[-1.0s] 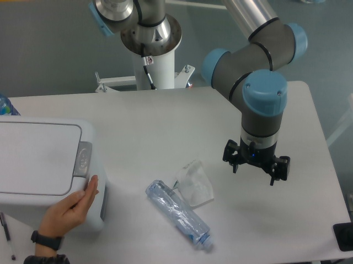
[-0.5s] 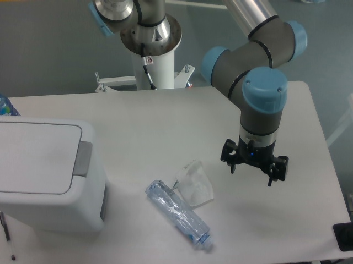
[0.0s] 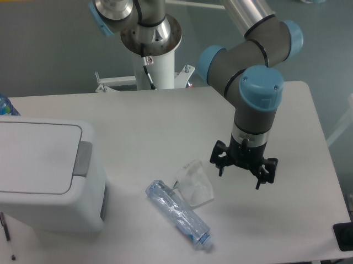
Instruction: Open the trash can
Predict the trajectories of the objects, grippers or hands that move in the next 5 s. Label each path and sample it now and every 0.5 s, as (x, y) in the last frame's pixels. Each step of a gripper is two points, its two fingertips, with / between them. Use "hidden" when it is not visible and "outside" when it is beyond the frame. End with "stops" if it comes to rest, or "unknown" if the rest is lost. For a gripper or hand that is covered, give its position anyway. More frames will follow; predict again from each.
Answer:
gripper: (255, 186)/(221, 173) (245, 187)/(210, 180) (234, 187)/(198, 182) (208, 178)/(171, 170) (173, 177)/(131, 165) (140, 168)/(98, 155) (129, 177)/(88, 163) (126, 173)/(86, 159) (127, 176)/(87, 162) stops

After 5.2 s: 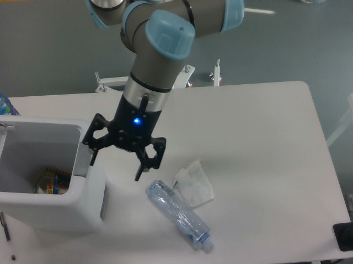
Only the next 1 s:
gripper: (133, 177)/(92, 163) (188, 191)/(148, 180) (241, 190)/(203, 182)

